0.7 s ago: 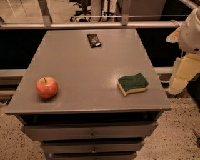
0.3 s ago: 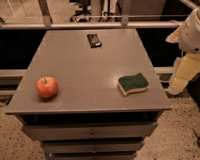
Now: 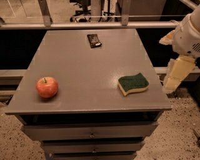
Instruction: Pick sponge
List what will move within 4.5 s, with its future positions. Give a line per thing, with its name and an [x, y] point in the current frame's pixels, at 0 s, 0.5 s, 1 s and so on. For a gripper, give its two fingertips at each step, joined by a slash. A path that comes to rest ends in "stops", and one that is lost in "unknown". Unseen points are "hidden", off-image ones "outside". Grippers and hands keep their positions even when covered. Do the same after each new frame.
green and yellow sponge: [133, 84] [133, 84] [133, 84] [133, 85] [133, 85] [133, 85] [132, 79] [130, 68] [127, 61] [125, 59]
robot gripper: [160, 42]/[166, 92] [144, 55]/[151, 97] [135, 61]/[142, 101] [129, 72]/[133, 96] [127, 76]/[130, 94] [127, 77]/[130, 92] [126, 71]/[129, 87] [124, 60]/[127, 77] [121, 54]/[124, 70] [119, 52]/[122, 68]

